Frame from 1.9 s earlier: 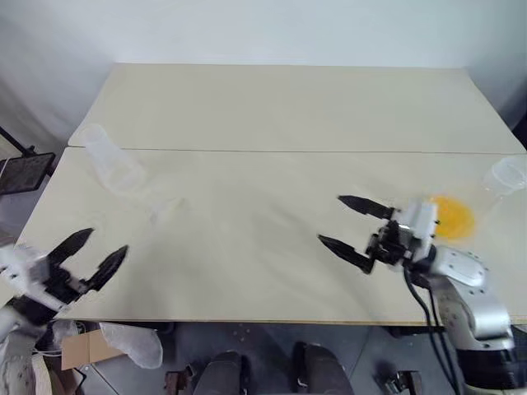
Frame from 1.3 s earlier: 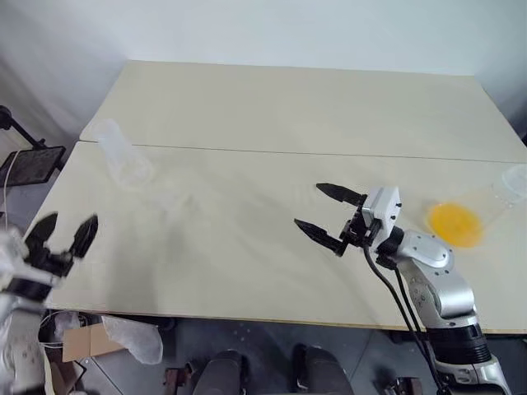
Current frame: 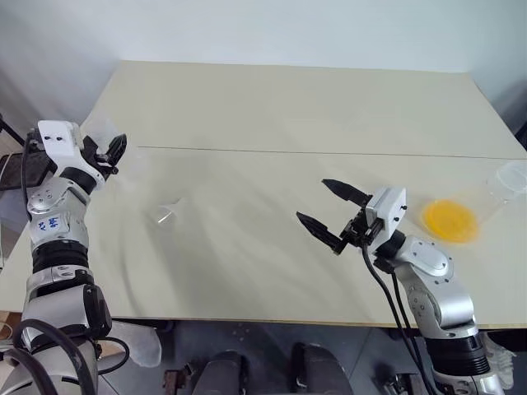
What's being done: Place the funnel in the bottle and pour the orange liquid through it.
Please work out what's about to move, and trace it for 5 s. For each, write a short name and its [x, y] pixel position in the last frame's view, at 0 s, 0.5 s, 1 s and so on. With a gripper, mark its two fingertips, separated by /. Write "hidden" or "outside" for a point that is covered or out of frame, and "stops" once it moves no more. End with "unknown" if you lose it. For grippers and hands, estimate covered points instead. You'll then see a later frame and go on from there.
frosted plastic conical flask: [120, 156] [186, 165] [265, 190] [291, 200] stops
small clear funnel: [170, 213] [170, 213] [170, 213] [170, 213] [170, 213] [170, 213] [170, 213] [175, 211] [181, 209] [190, 204] [249, 152]
left gripper: [92, 138]/[125, 134] [165, 143]/[193, 153] [256, 165]/[273, 192] [276, 170]/[286, 202] [212, 151]/[230, 183] [61, 227]/[96, 241] [117, 225]/[149, 241] [153, 216]/[174, 227] [170, 208]/[180, 214] [189, 198]/[190, 201] [240, 149]/[241, 154]
right gripper: [322, 180]/[296, 212] [350, 192]/[320, 224] [384, 204]/[349, 235] [390, 200]/[353, 232] [361, 186]/[331, 221] [303, 197]/[288, 239] [303, 198]/[290, 241] [312, 200]/[295, 241] [318, 203]/[299, 243] [326, 204]/[304, 242] [356, 212]/[328, 247]

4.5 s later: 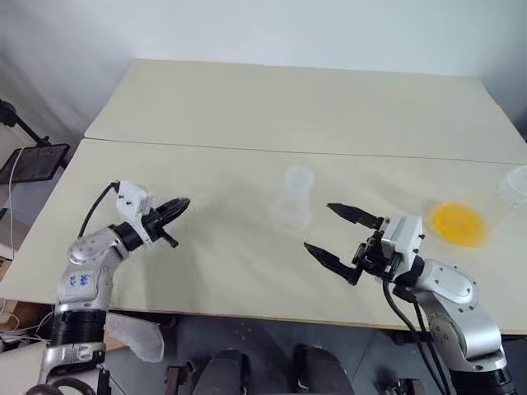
small clear funnel: [190, 204] [249, 152] [284, 150] [296, 154] [299, 166] stops
left gripper: [189, 198]/[190, 201] [240, 149]/[241, 154] [275, 151]/[275, 156] [286, 152]/[284, 163] [290, 159]/[281, 184] [269, 155]/[267, 195] [224, 185]/[236, 219] [227, 197]/[241, 231] [232, 195]/[245, 232] [232, 190]/[246, 227] [236, 185]/[249, 223]
right gripper: [326, 204]/[304, 242] [356, 212]/[328, 247] [359, 211]/[328, 245] [357, 208]/[326, 242] [353, 207]/[323, 242] [379, 203]/[342, 231] [498, 258]/[438, 264] [525, 253]/[495, 250] [525, 191]/[502, 186] [525, 176]/[500, 173] [525, 173]/[506, 170]

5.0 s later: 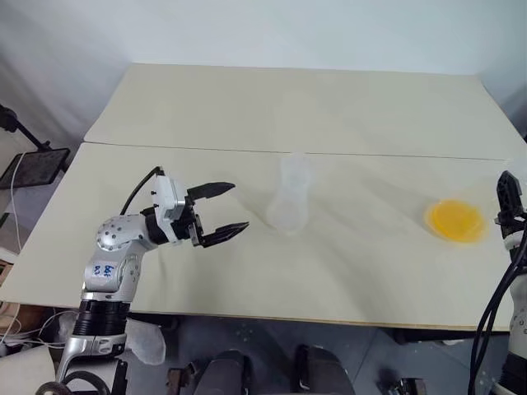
large clear plastic bottle: [483, 202] [477, 197] [480, 204] [485, 211] [482, 211] [477, 210] [477, 211] [480, 207] [479, 207] [477, 205] [469, 198]
left gripper: [236, 185]/[249, 223] [236, 181]/[249, 220] [236, 180]/[249, 219] [240, 184]/[251, 222] [242, 182]/[253, 222] [244, 182]/[255, 222] [245, 187]/[256, 227] [245, 187]/[256, 227] [246, 184]/[257, 225] [246, 182]/[257, 222] [245, 180]/[258, 221]
right gripper: [525, 173]/[506, 170] [525, 170]/[512, 170] [525, 184]/[504, 182] [525, 196]/[500, 192] [525, 193]/[496, 189] [525, 190]/[486, 185] [525, 193]/[483, 188] [525, 201]/[491, 198] [525, 191]/[481, 188] [525, 182]/[489, 180] [522, 173]/[478, 170]

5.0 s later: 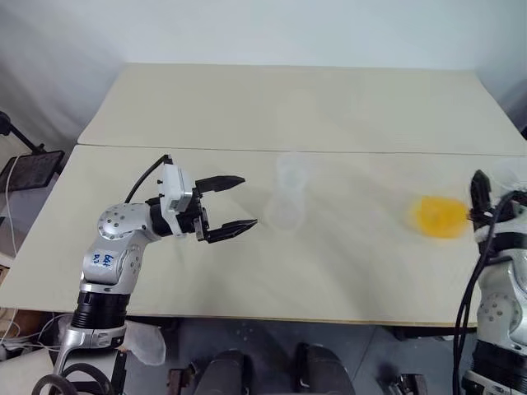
large clear plastic bottle: [469, 198] [396, 168] [375, 141] [375, 124] [367, 123] [374, 114] [375, 112] [373, 112] [372, 109] [371, 108] [369, 105]
left gripper: [245, 180]/[258, 221] [241, 186]/[255, 225] [237, 190]/[253, 227] [239, 187]/[255, 223] stops
right gripper: [522, 173]/[478, 170] [412, 144]/[375, 150] [352, 124]/[333, 152] [339, 118]/[329, 148] [324, 127]/[323, 156] [328, 122]/[328, 151] [327, 122]/[328, 151] [326, 123]/[328, 151] [324, 121]/[327, 150] stops

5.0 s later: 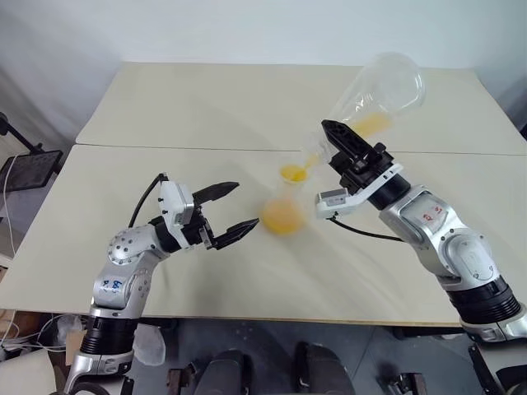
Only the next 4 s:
large clear plastic bottle: [369, 105] [368, 103] [367, 102] [386, 114] [420, 136] [457, 178] [461, 183] [473, 193] [473, 193]
right gripper: [321, 121]/[326, 149] [320, 121]/[326, 149] [320, 120]/[325, 148] [367, 116]/[354, 137] [447, 109]/[403, 120] [496, 153]/[450, 151] [511, 156]/[452, 152] [525, 171]/[494, 168] [525, 160]/[520, 156]

